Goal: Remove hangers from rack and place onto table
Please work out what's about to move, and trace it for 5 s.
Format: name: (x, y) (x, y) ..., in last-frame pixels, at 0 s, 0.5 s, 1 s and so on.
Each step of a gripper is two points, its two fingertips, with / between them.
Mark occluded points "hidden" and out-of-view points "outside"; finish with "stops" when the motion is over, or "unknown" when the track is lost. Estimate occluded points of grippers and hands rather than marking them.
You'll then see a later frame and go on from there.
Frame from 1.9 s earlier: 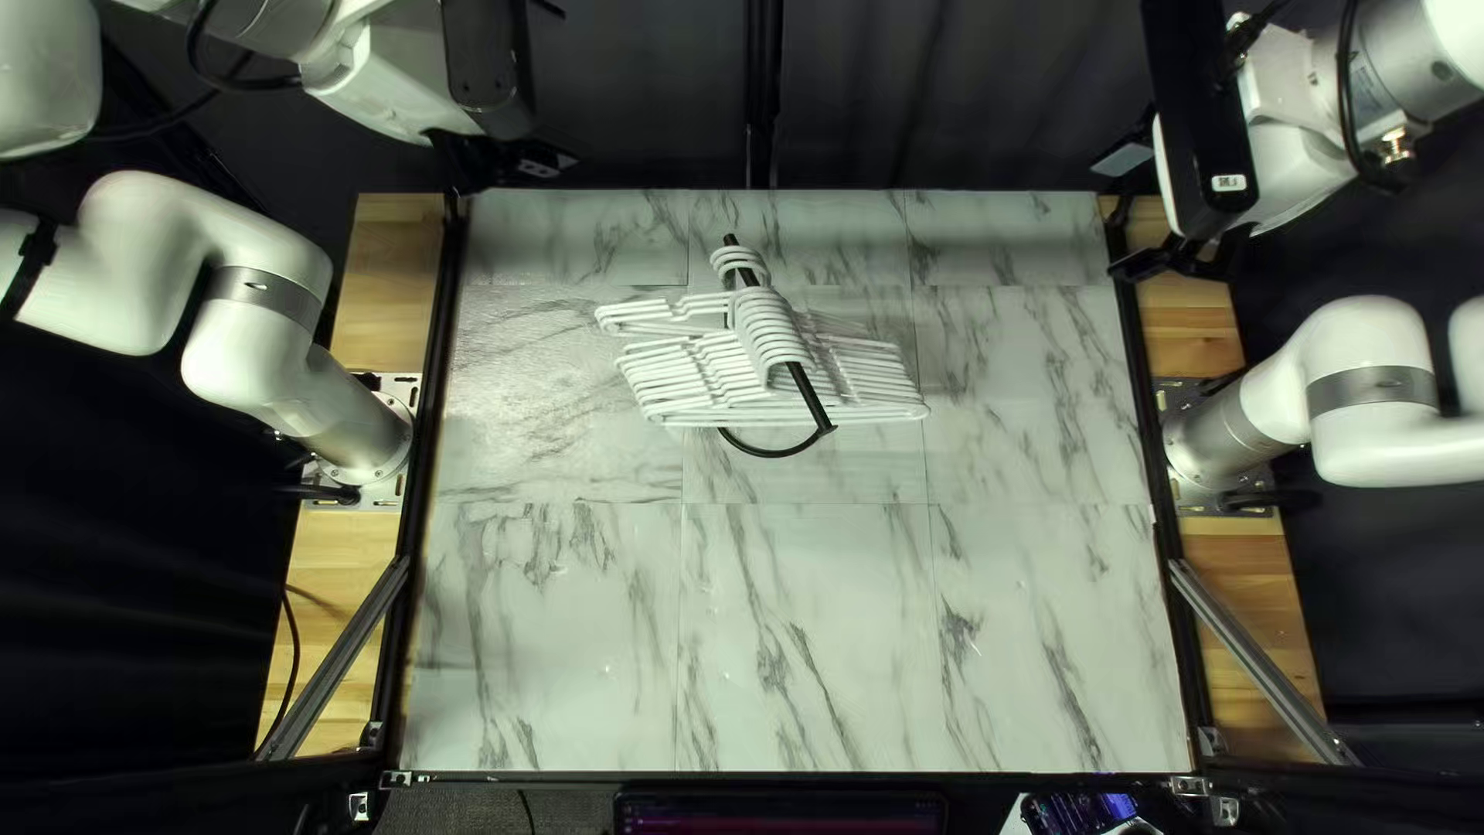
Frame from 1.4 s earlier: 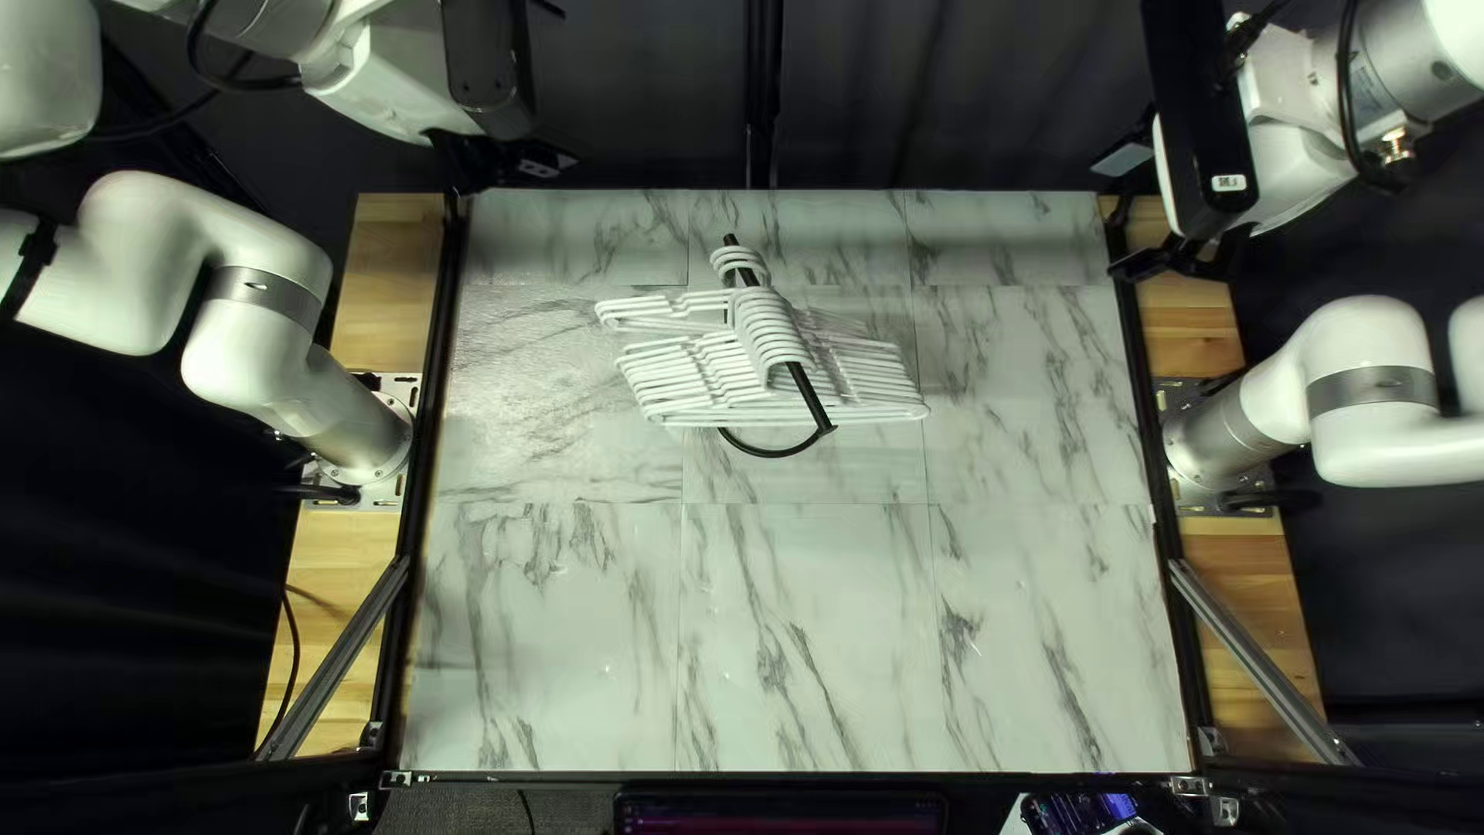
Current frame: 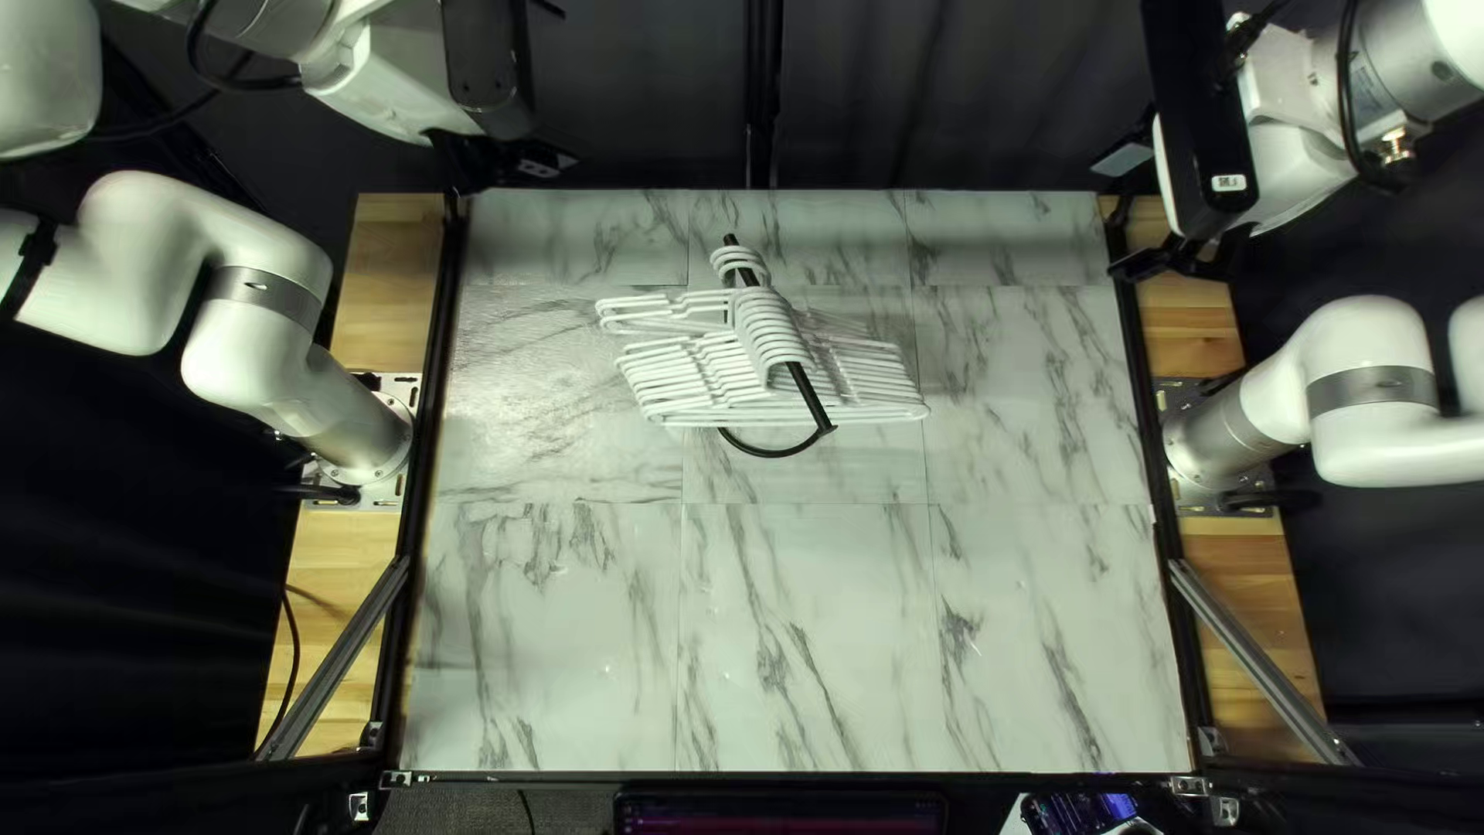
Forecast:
right gripper: (1092, 169)/(1108, 271) (1092, 169)/(1108, 271) (1029, 239)/(1036, 343) (968, 319)/(969, 423) (925, 369)/(921, 473) (898, 371)/(892, 473) (893, 376)/(886, 478) stops

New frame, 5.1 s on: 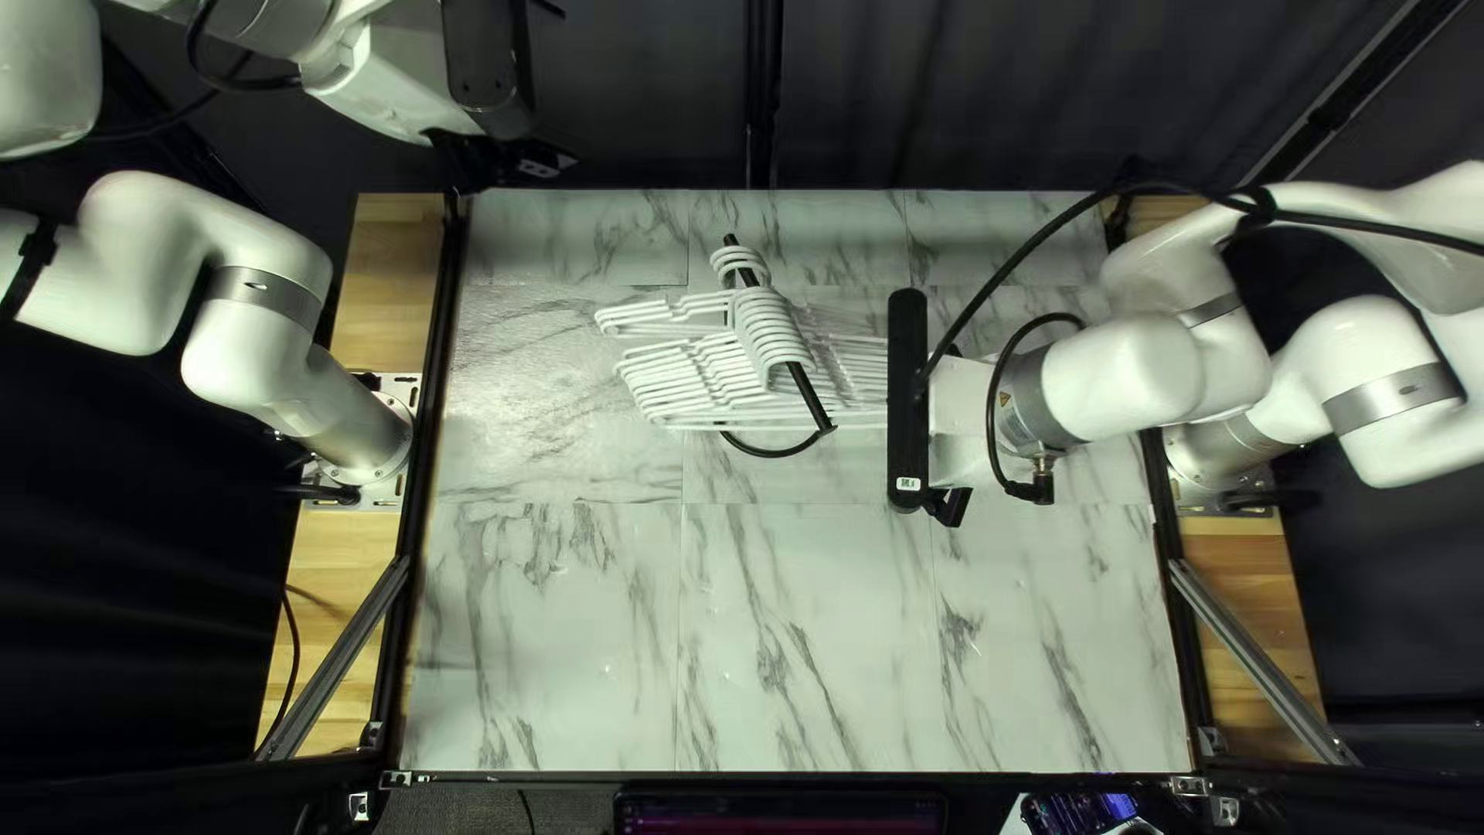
white plastic hanger: (791, 411) (789, 409) (786, 417) (786, 413) (783, 481) (778, 542) (771, 537) (763, 506) (761, 545) (762, 558) (760, 567)
right gripper: (888, 387)/(888, 489) (882, 387)/(884, 489) (883, 419)/(881, 454) (882, 408)/(882, 422) (896, 464)/(896, 478) (883, 517)/(885, 531) (876, 515)/(878, 529) (869, 500)/(869, 513) (867, 539)/(862, 553) (864, 547)/(861, 561) (857, 556)/(855, 572)

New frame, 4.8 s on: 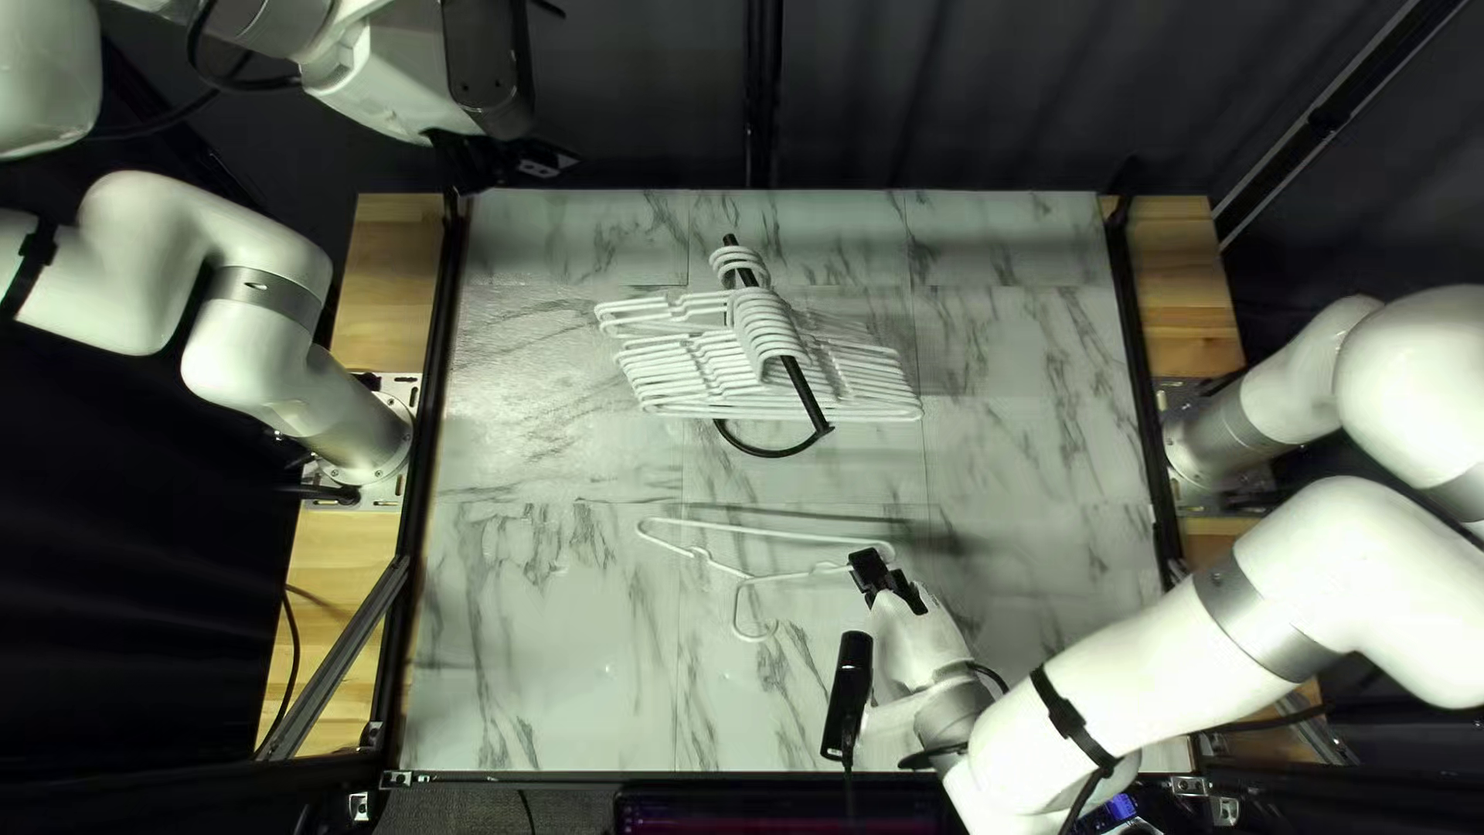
white plastic hanger: (761, 564) (759, 573) (762, 568) (774, 565) (783, 576) (793, 585) stops
right gripper: (858, 552)/(856, 568) (855, 565)/(852, 581) (857, 557)/(855, 573) (868, 546)/(867, 563) (873, 542)/(875, 572) (876, 534)/(884, 589) (883, 526)/(897, 599) (892, 514)/(908, 595) (912, 511)/(933, 594) (1017, 391)/(1044, 491) (1076, 293)/(1104, 402)

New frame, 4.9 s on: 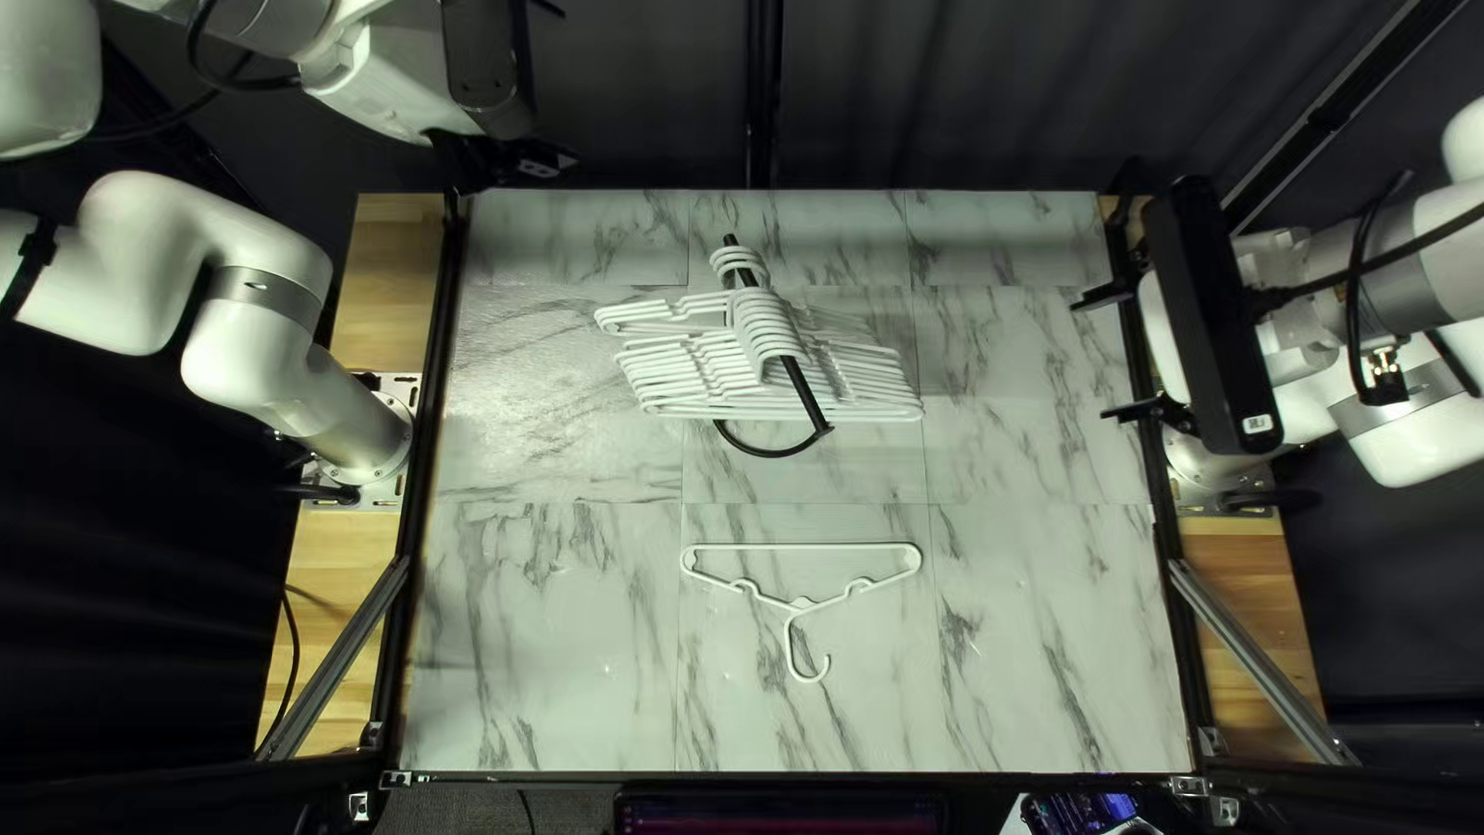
left gripper: (563, 14)/(577, 160) (563, 14)/(577, 160) (563, 14)/(577, 160) (563, 14)/(577, 160) (563, 14)/(577, 160) (563, 14)/(577, 160) (562, 107)/(574, 249) (582, 276)/(594, 413) (612, 348)/(628, 482) (659, 367)/(691, 478) (665, 374)/(689, 487)
right gripper: (1071, 306)/(1099, 415) (1099, 226)/(1129, 337) (1109, 193)/(1129, 303) (1115, 169)/(1127, 276) stops

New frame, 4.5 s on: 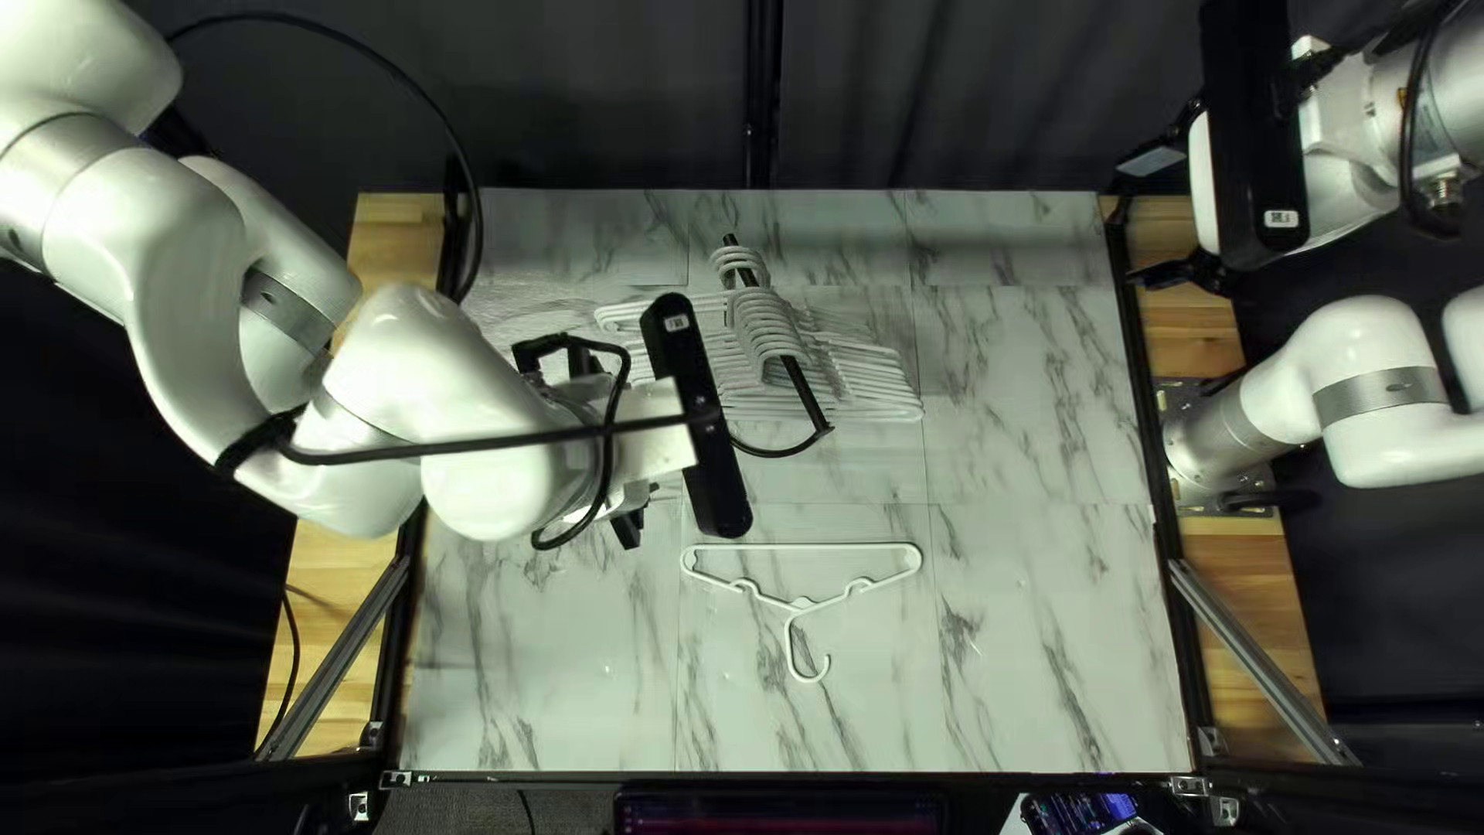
left gripper: (658, 366)/(691, 478) (665, 374)/(689, 486) (671, 382)/(686, 495) (677, 389)/(684, 503) (677, 381)/(688, 493) (684, 380)/(695, 492) (680, 371)/(694, 481) (682, 368)/(696, 478) stops

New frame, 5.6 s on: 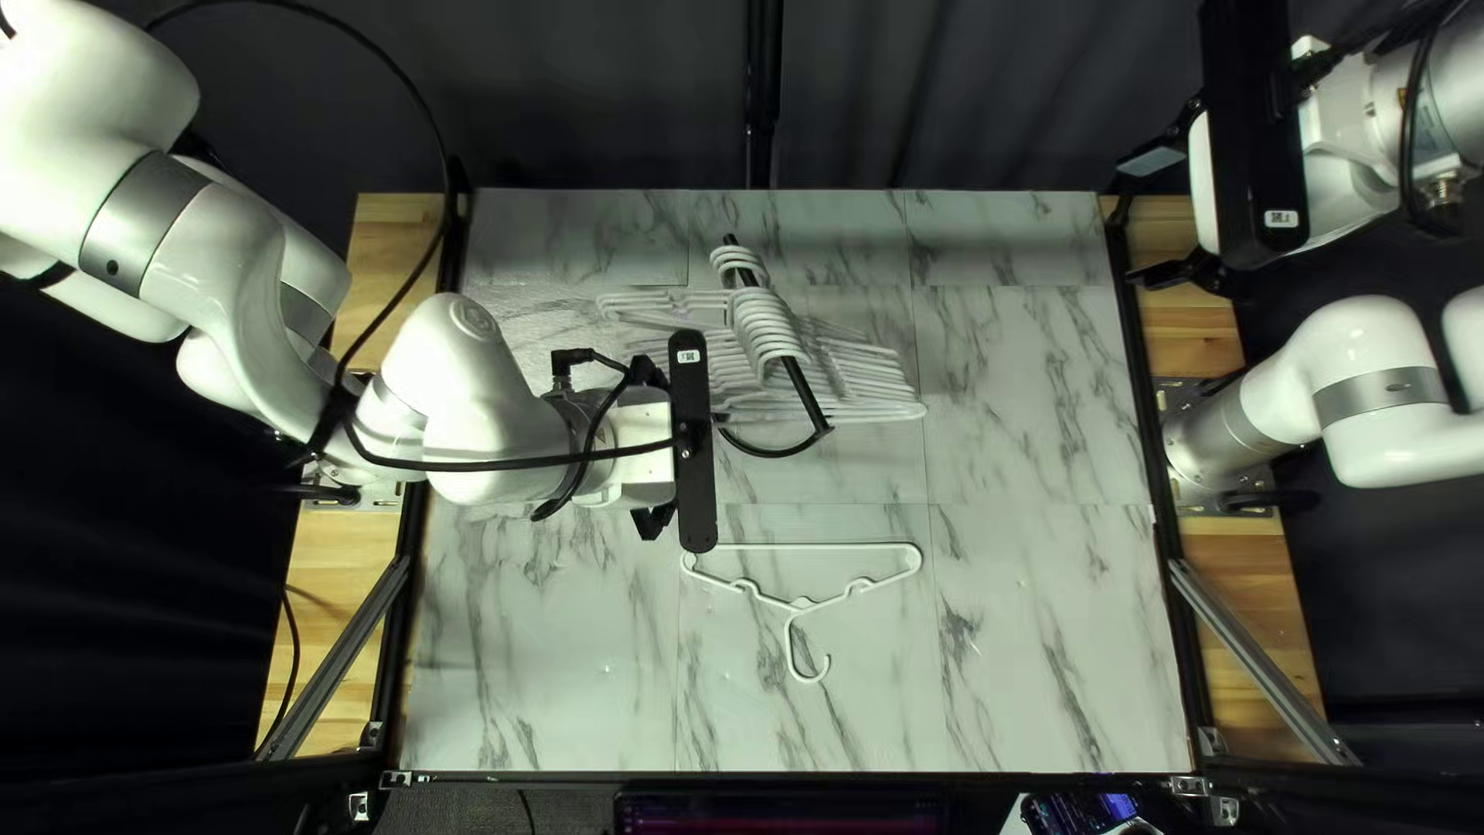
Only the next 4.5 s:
white plastic hanger: (788, 401) (798, 405) (808, 443) (790, 466) (774, 487) (763, 531) (775, 572) (782, 593) (788, 589) (795, 585)
left gripper: (691, 383)/(703, 494) (703, 427)/(705, 441) (702, 436)/(704, 448) (695, 469)/(699, 480) (689, 498)/(693, 510) (684, 525)/(686, 537) (685, 551)/(683, 563) (697, 570)/(694, 581) (706, 561)/(703, 574) (715, 553)/(711, 567)

